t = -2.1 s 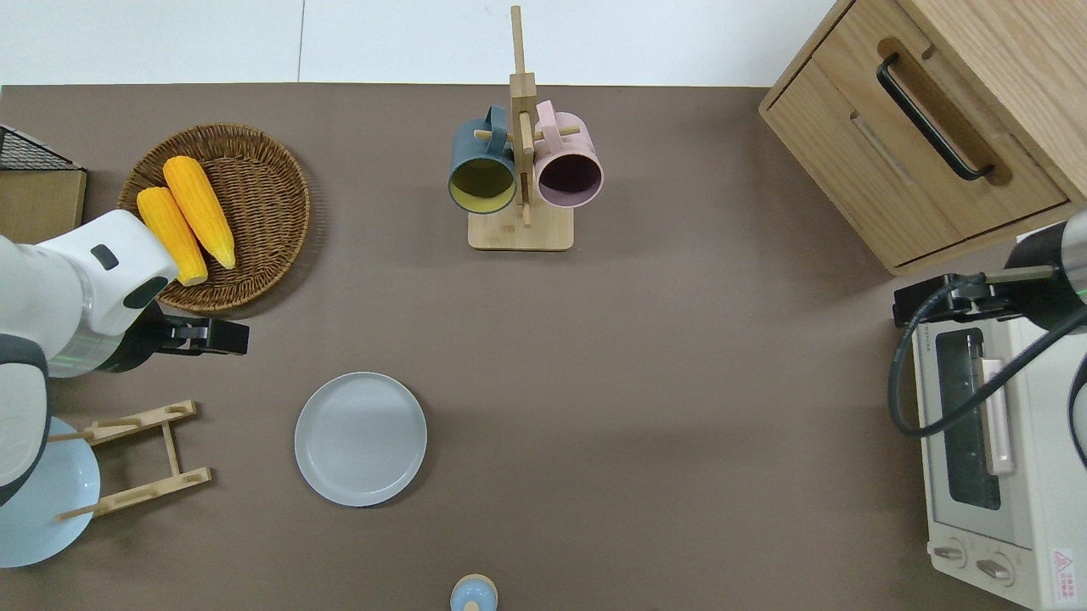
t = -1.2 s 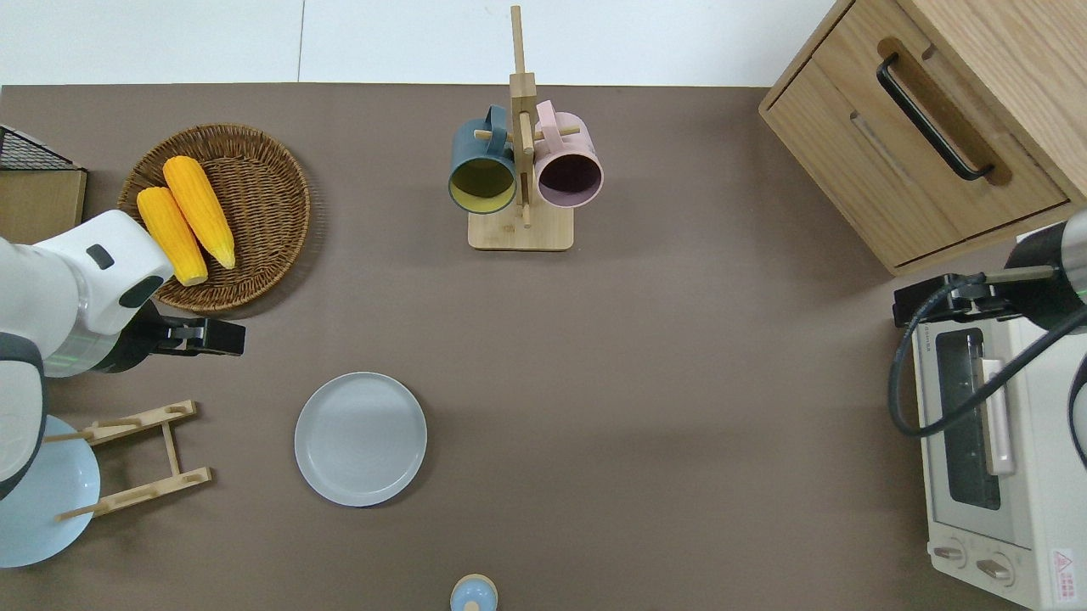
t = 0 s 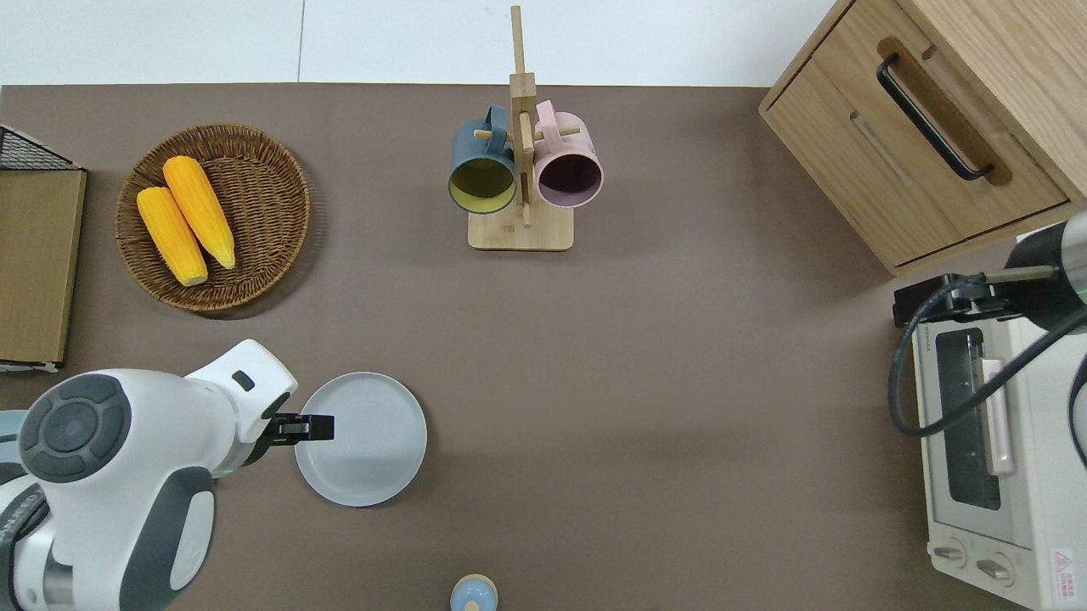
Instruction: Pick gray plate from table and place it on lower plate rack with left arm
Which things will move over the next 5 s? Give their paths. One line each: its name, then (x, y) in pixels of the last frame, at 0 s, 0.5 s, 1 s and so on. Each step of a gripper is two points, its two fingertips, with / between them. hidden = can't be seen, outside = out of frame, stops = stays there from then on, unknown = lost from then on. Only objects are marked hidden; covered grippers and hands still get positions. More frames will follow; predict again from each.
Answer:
gray plate: (360, 440) (360, 440) (360, 440) (360, 440) (360, 440) (360, 440) (367, 436) (375, 431) (370, 434) (353, 436) (302, 442)
robot's left gripper: (292, 424)/(219, 427) (329, 435)/(261, 439) (333, 441)/(267, 445) (341, 436)/(278, 440) (348, 432)/(287, 435) (351, 433)/(291, 437) (342, 433)/(304, 435) (324, 434)/(321, 434) (318, 438)/(318, 438) (297, 437)/(297, 437) (232, 447)/(232, 447)

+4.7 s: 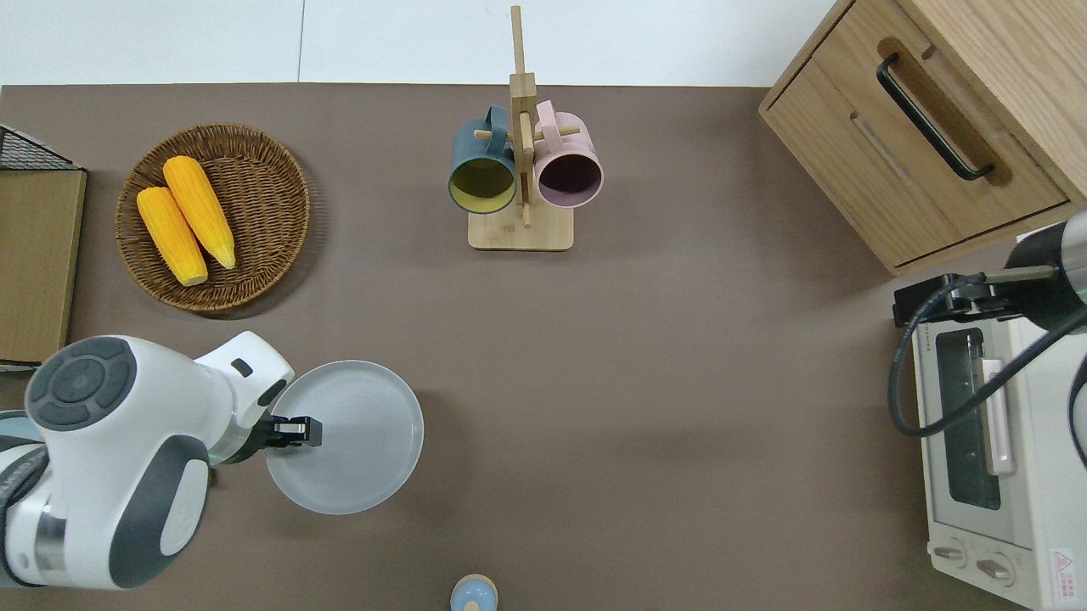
gray plate: (345, 436) (263, 449) (159, 482) (101, 497) hidden hidden hidden (104, 477) stops
robot's left gripper: (281, 443)/(281, 443) (180, 457)/(180, 457) (66, 482)/(66, 482) outside outside outside (3, 487)/(3, 487) outside (3, 495)/(3, 495) (0, 498)/(0, 498) outside

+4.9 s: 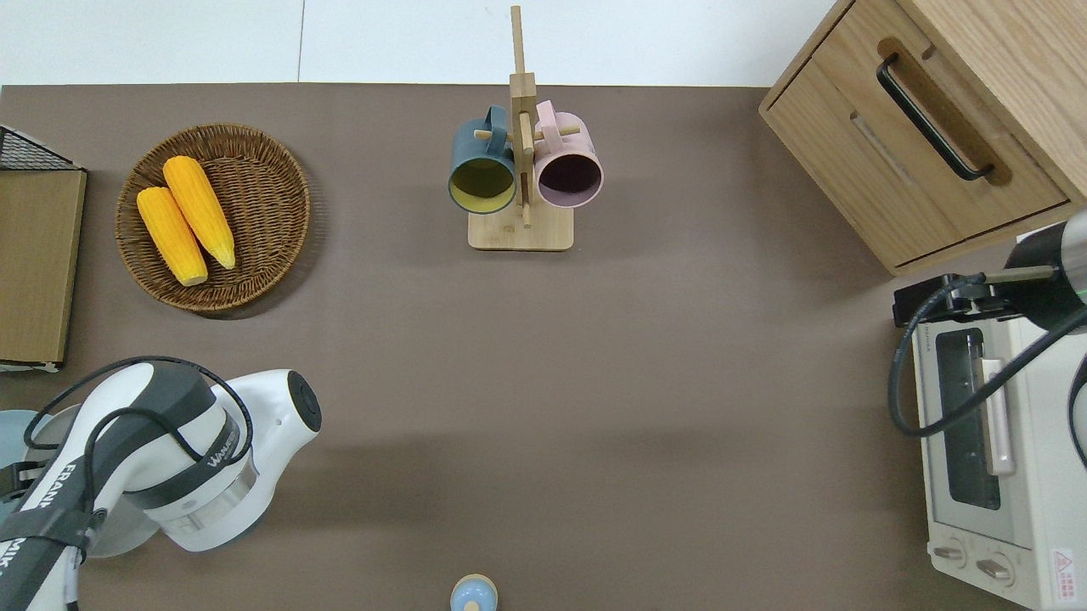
gray plate: (104, 479) (105, 474) (109, 470) (113, 467) (117, 463) stops
robot's left gripper: outside (1, 495)/(1, 495) (7, 492)/(7, 492) (15, 489)/(15, 489) (26, 485)/outside (44, 474)/outside (45, 438)/outside (97, 409)/outside (182, 388)/(76, 408) (272, 367)/(177, 381) (263, 313)/(176, 318)

